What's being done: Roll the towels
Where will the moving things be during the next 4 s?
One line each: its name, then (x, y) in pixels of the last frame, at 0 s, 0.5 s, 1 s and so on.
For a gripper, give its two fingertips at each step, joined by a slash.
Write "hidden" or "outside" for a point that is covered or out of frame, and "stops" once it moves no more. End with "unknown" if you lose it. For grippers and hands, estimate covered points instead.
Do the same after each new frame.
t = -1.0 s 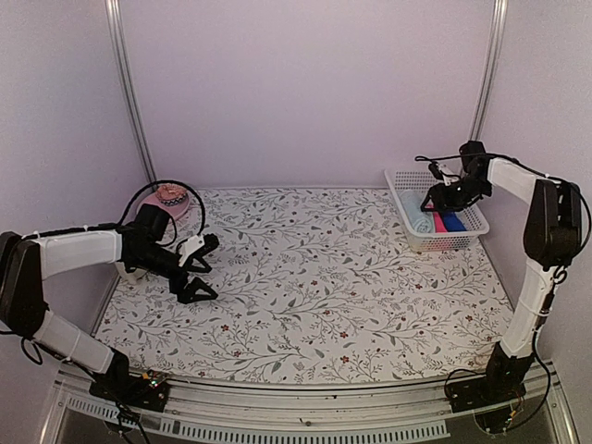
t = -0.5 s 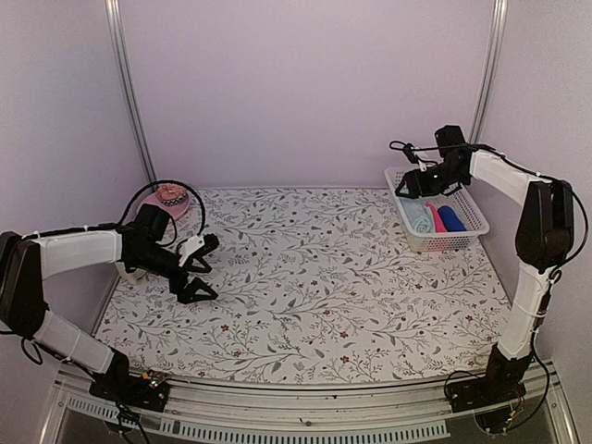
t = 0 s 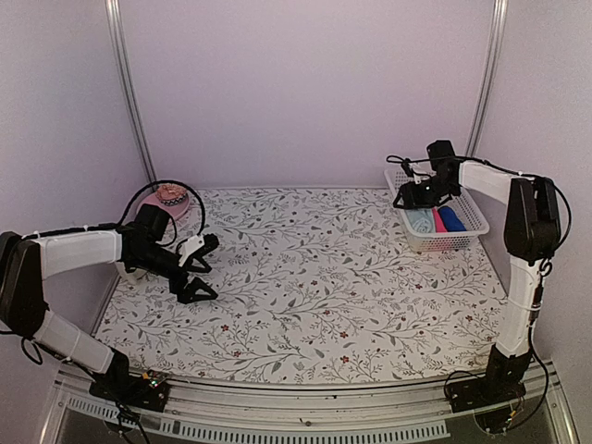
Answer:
robot's left gripper: (210, 271)/(216, 296) (210, 271)/(216, 296) (210, 271)/(216, 296) (210, 271)/(216, 297) (210, 271)/(216, 296) (210, 271)/(216, 296) (210, 271)/(216, 296) (210, 271)/(216, 296) (200, 257)/(210, 282)
robot's right gripper: (395, 205)/(408, 204) (412, 210)/(426, 210) (420, 212)/(433, 211) (419, 216)/(433, 213) (424, 217)/(429, 215) (421, 212)/(425, 211) (415, 221)/(424, 218) (410, 223)/(430, 216) (416, 197)/(444, 189)

